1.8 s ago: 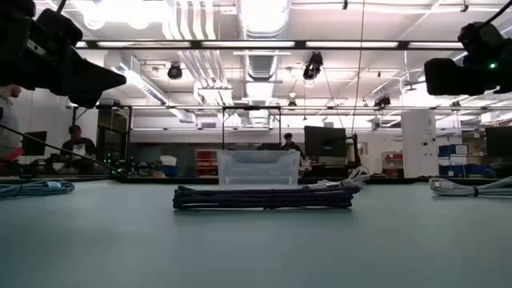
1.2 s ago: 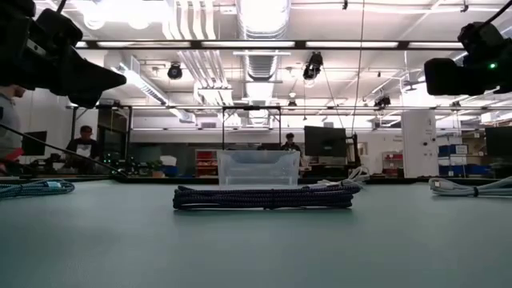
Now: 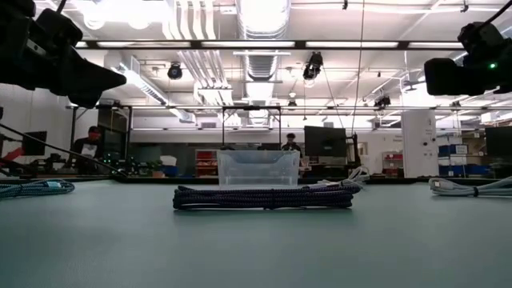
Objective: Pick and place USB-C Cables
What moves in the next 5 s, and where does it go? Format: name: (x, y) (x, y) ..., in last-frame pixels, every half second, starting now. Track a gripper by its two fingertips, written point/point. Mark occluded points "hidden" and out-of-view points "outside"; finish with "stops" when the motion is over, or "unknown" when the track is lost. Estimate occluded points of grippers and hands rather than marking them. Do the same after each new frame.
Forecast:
left gripper: (126, 81)/(125, 78) (126, 81)/(125, 78) (127, 66)/(126, 64) outside outside outside outside (194, 5)/(193, 8) (222, 10)/(221, 15) (227, 35)/(226, 40) (232, 60)/(231, 65)
right gripper: (429, 86)/(430, 89) (429, 86)/(430, 89) (423, 84)/(425, 86) (410, 46)/(411, 49) (398, 29)/(399, 32) (395, 27)/(396, 29) stops

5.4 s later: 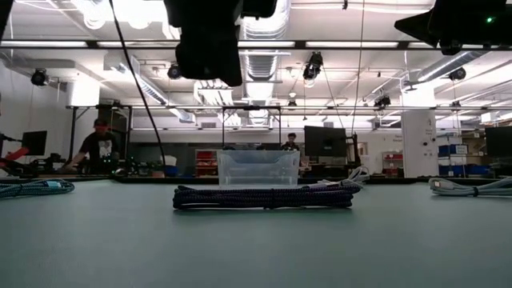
dark purple braided cable bundle: (265, 198) (265, 198) (265, 198) (265, 198) (265, 198) (265, 198) (265, 198) (266, 197) (268, 196) (253, 173) (260, 129)
left gripper: (235, 79)/(235, 85) (246, 115)/(246, 120) (261, 143)/(260, 146) (262, 161)/(264, 161) (271, 179)/(276, 173) (270, 188)/(273, 182) (268, 197)/(270, 191) (263, 206)/(265, 199) (264, 206)/(266, 201) (247, 179)/(248, 175) (253, 134)/(255, 132)
right gripper: (394, 23)/(395, 26) (394, 23)/(395, 26) (394, 23)/(395, 26) (394, 23)/(395, 26) (394, 23)/(395, 26) (394, 23)/(395, 26) (394, 23)/(395, 26) (394, 23)/(395, 26) (394, 23)/(395, 26) (394, 23)/(395, 26) (396, 6)/(397, 8)

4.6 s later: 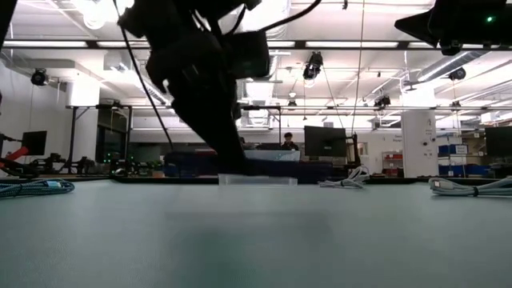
dark purple braided cable bundle: (249, 167) (263, 120) (274, 95) (277, 86) (267, 98) (260, 105) (254, 107) (253, 112) (253, 117) (256, 114) (259, 122)
left gripper: (242, 172)/(244, 169) (256, 124)/(258, 122) (267, 98)/(268, 98) (272, 89)/(273, 88) (263, 100)/(265, 99) (256, 107)/(258, 106) (251, 109)/(253, 108) (251, 113)/(253, 112) (251, 118)/(252, 118) (254, 116)/(256, 115) (257, 124)/(259, 124)
right gripper: (394, 23)/(395, 26) (397, 2)/(398, 4) (397, 2)/(398, 4) (395, 10)/(396, 12) (395, 10)/(396, 12) (395, 10)/(396, 12) (395, 10)/(396, 12) (396, 9)/(396, 11) stops

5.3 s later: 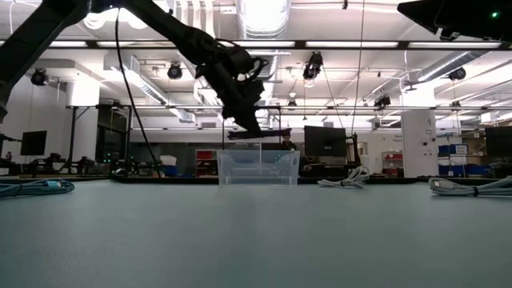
dark purple braided cable bundle: (259, 134) (259, 140) (259, 147) (259, 149) (259, 151) (257, 157) (253, 162) (253, 165) (257, 172) stops
left gripper: (257, 136)/(259, 135) (257, 142)/(259, 141) (258, 148)/(259, 147) (258, 149)/(260, 149) (258, 152)/(259, 151) (255, 159)/(257, 158) (252, 164)/(253, 164) (252, 167)/(253, 166) (255, 174)/(257, 174) stops

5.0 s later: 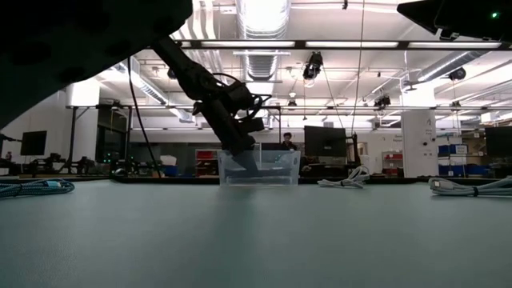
left gripper: (256, 175)/(258, 174) (258, 176)/(259, 173) (259, 148)/(261, 146) (261, 106)/(262, 106) (251, 85)/(249, 87) (236, 82)/(231, 85) (223, 85)/(219, 88) (211, 88)/(206, 90) (208, 86)/(204, 88) (212, 81)/(208, 84) (216, 76)/(212, 79)
right gripper: (397, 6)/(398, 9) (397, 6)/(398, 9) (397, 7)/(398, 10) (396, 8)/(397, 10) (394, 10)/(396, 13) (398, 30)/(399, 34) (413, 76)/(413, 79) (428, 122)/(427, 124) (444, 154)/(441, 154) (461, 177)/(456, 174) (471, 194)/(465, 189)

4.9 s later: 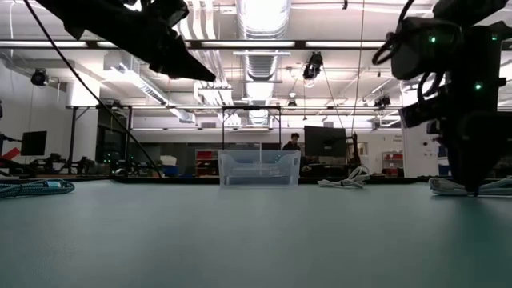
white cable bundle: (475, 188) (463, 182) (450, 176) (359, 140) (303, 84) (283, 58) (281, 62) (279, 66) stops
left gripper: (215, 78)/(211, 80) (218, 72)/(214, 74) (220, 66)/(216, 68) (229, 48)/(224, 51) (232, 31)/(227, 35) (239, 24)/(235, 29) (251, 33)/(247, 39) (262, 42)/(258, 48) (262, 40)/(259, 46) (263, 36)/(260, 46) (282, 48)/(277, 56)
right gripper: (474, 195)/(467, 190) (459, 189)/(454, 185) (445, 182)/(442, 179) (354, 138)/(352, 137) (299, 79)/(300, 80) (278, 52)/(278, 54) (276, 56)/(277, 58) (274, 60)/(275, 62) (274, 62)/(274, 64) stops

